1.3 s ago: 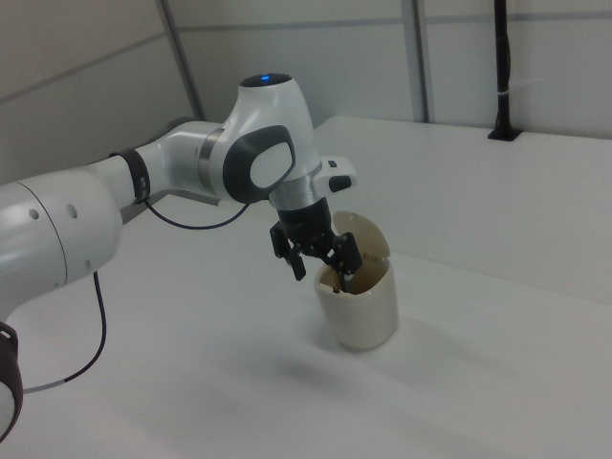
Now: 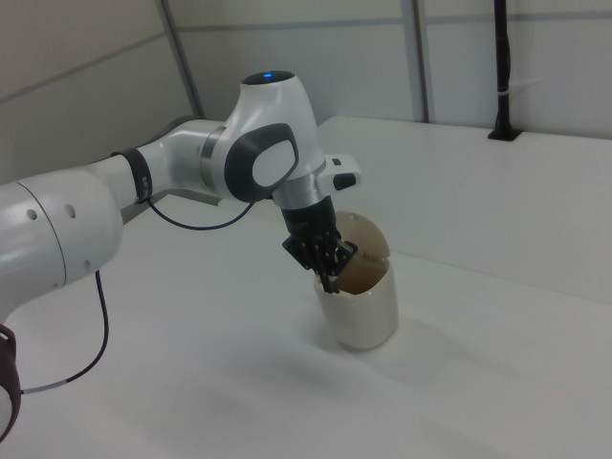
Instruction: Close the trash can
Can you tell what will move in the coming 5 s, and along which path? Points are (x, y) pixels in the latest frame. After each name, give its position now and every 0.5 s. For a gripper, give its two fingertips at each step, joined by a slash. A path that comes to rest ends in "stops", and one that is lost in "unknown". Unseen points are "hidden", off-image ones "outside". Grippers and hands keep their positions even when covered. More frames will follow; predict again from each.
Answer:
cream trash can lid: (361, 236) (361, 236) (360, 239) (358, 241) (356, 252) (353, 272) stops
gripper: (333, 290)/(333, 289) (343, 248)/(343, 248) (355, 196)/(355, 196) (364, 214)/(364, 214) (355, 248)/(354, 248) (356, 277)/(356, 276) (362, 270)/(361, 270) (362, 279)/(342, 273) (347, 278)/(306, 269) (339, 283)/(297, 274) (330, 289)/(288, 281)

